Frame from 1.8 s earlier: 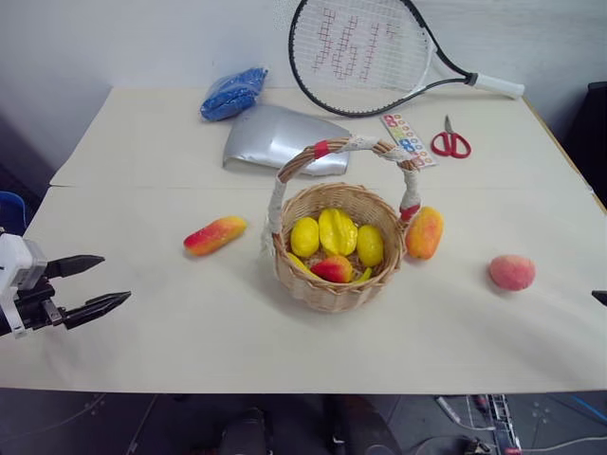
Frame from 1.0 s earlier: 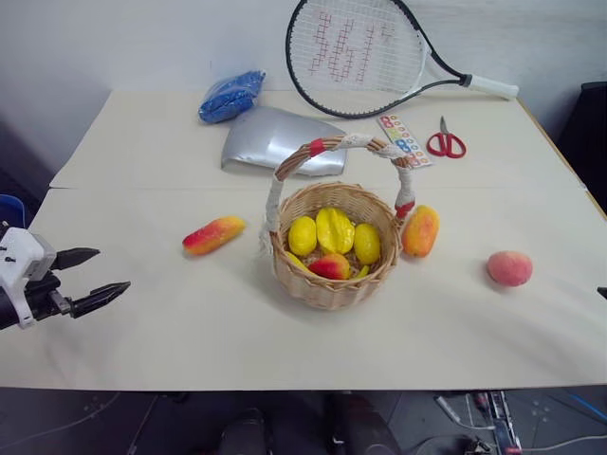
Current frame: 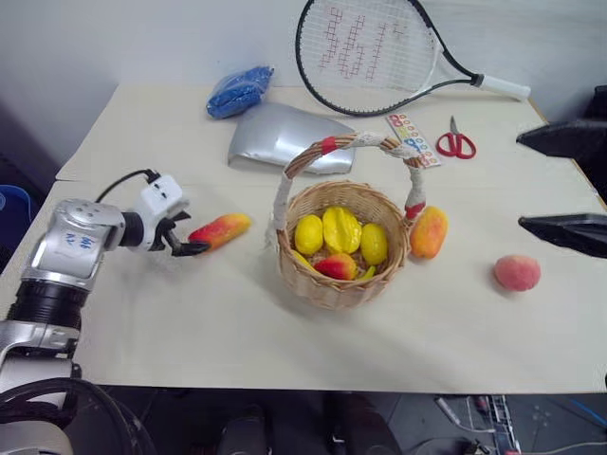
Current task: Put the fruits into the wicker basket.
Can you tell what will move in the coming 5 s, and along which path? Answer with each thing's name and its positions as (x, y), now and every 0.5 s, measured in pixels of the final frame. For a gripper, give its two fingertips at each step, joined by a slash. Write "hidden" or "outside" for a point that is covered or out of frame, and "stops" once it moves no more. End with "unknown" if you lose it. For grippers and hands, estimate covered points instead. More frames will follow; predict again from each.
red-yellow mango: (219, 232) (223, 222) (271, 197) (319, 172) (339, 202) (336, 228) (332, 229) stops
orange mango: (428, 232) (432, 231) (433, 231) (435, 231) (435, 231) (432, 230) (427, 230) (425, 227) (428, 222) (449, 230) (378, 250)
left gripper: (191, 216)/(211, 246) (219, 213)/(233, 235) (266, 186)/(275, 213) (312, 159)/(317, 190) (334, 146)/(330, 191) (270, 138)/(273, 184) (244, 162)/(250, 217) (258, 181)/(261, 244) (261, 180)/(266, 242) (268, 179)/(272, 241) (285, 179)/(286, 244)
right gripper: (518, 221)/(516, 139) (501, 199)/(506, 124) (503, 203)/(516, 132) (506, 206)/(526, 140) (502, 225)/(527, 165) (492, 251)/(521, 204) (459, 255)/(491, 225) (433, 245)/(466, 225) (421, 234)/(453, 220) (432, 244)/(463, 227) (375, 246)/(402, 220)

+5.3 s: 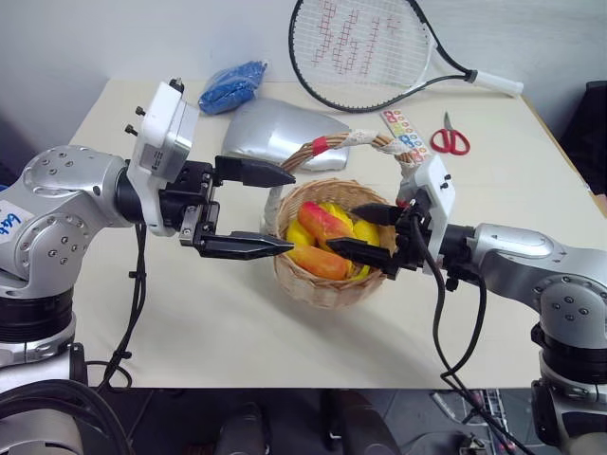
red-yellow mango: (328, 229) (332, 228) (325, 228) (325, 228) (325, 228) (323, 228) (333, 228) (327, 227) (338, 217) (405, 182) (498, 196)
orange mango: (318, 261) (322, 260) (316, 259) (316, 259) (315, 259) (313, 258) (325, 261) (320, 258) (328, 245) (383, 192) (464, 194)
pink peach: hidden (517, 271) (510, 265) (513, 256) (503, 259) (454, 258) (352, 246) (368, 252) (377, 246) (429, 224) (502, 238)
wicker basket: (339, 235) (342, 235) (336, 234) (336, 234) (335, 234) (335, 233) (346, 233) (341, 231) (354, 222) (423, 188) (505, 201)
left gripper: (296, 180)/(295, 246) (303, 182)/(297, 246) (307, 185)/(303, 249) (300, 182)/(300, 248) (295, 179)/(298, 244) (285, 177)/(290, 240) (278, 175)/(282, 238) (273, 173)/(278, 236) (274, 156)/(280, 221) (274, 155)/(280, 217) (278, 156)/(282, 213)
right gripper: (325, 242)/(350, 210) (489, 292)/(517, 268) (513, 279)/(549, 270) (492, 251)/(528, 249) (471, 249)/(508, 243) (422, 254)/(456, 238) (324, 245)/(348, 215) (399, 228)/(425, 202) (392, 192)/(420, 180) (478, 176)/(495, 175) (573, 204)/(586, 198)

